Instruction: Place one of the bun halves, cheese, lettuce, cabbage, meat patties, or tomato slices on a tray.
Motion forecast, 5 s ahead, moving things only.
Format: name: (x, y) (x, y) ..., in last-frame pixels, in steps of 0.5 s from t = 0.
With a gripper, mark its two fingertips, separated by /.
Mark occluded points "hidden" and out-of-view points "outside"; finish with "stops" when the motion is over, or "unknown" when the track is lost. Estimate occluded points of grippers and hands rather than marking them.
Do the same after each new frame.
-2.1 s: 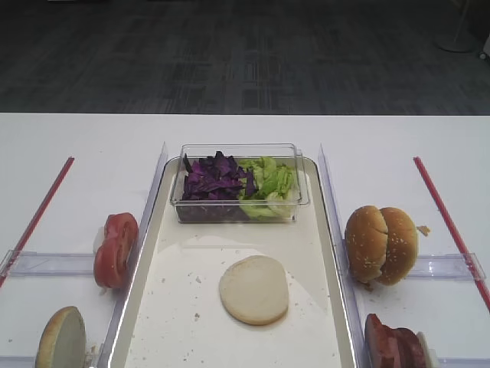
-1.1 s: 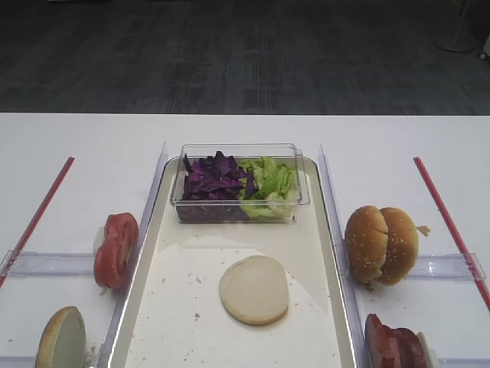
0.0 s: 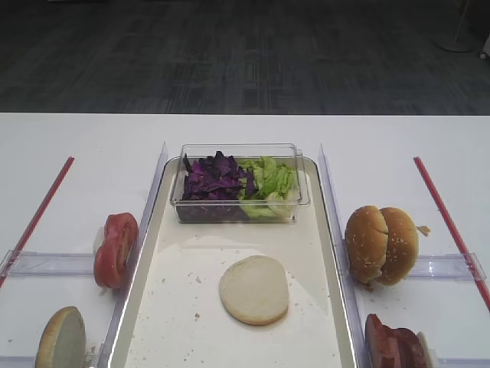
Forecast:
robot's right gripper: outside outside outside outside outside (466, 112)/outside (447, 128)/outside (439, 134)/(487, 133) (411, 131)/(460, 132) (329, 133)/(373, 133) (280, 148)/(320, 147)

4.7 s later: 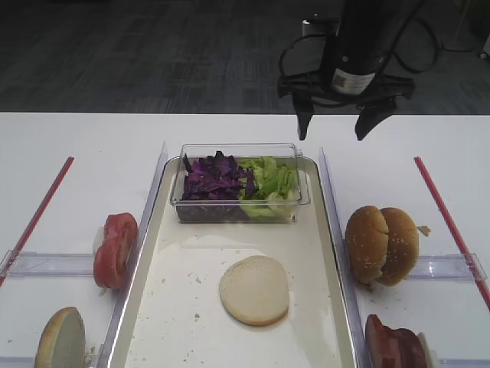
robot's right gripper: (307, 136)/(350, 136) (265, 148)/(305, 147) (258, 156)/(296, 153) (256, 171)/(294, 167) (260, 180)/(295, 175) (258, 172)/(292, 168) (241, 174)/(275, 171) (242, 174)/(276, 170) (246, 183)/(279, 178) (252, 183)/(284, 178) (255, 182)/(283, 178)

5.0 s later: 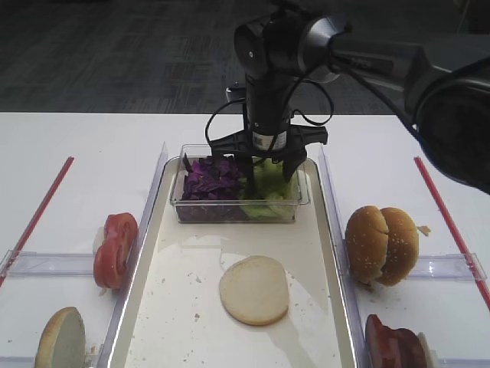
green lettuce leaf: (271, 179) (271, 179) (271, 181) (272, 182) (273, 182) (274, 176) (272, 159) (271, 153) (271, 154) (270, 190) (265, 238)
robot's right gripper: (255, 182)/(283, 178) (255, 184)/(283, 180) (258, 193)/(281, 190) (263, 188)/(281, 185) (263, 187)/(279, 185) (266, 177)/(272, 176) (260, 156)/(266, 156) (255, 138)/(259, 138) (258, 151)/(263, 151) (255, 185)/(260, 184) (245, 234)/(250, 232)

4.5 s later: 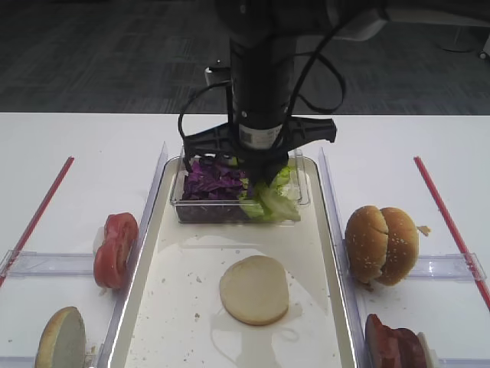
green lettuce leaf: (269, 192) (265, 240) (273, 278) (272, 291) (272, 291) (273, 291) (268, 291) (260, 292) (258, 290) stops
robot's right gripper: (255, 188)/(260, 187) (245, 235)/(251, 234) (259, 272)/(265, 270) (251, 281)/(257, 280) (252, 287)/(257, 285) (253, 283)/(258, 281) (252, 281)/(257, 280) (233, 288)/(279, 276) (234, 291)/(282, 277) (221, 252)/(272, 240) (195, 211)/(249, 205)

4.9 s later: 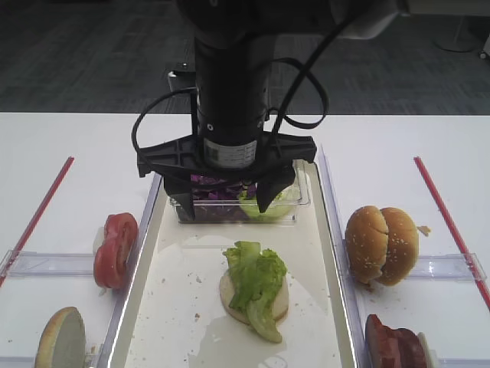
robot's right gripper: (196, 214)/(250, 208) (199, 207)/(253, 201) (276, 163)/(323, 161) (403, 130)/(450, 131) (441, 128)/(488, 127) (438, 128)/(486, 128) (460, 135)/outside outside outside outside outside

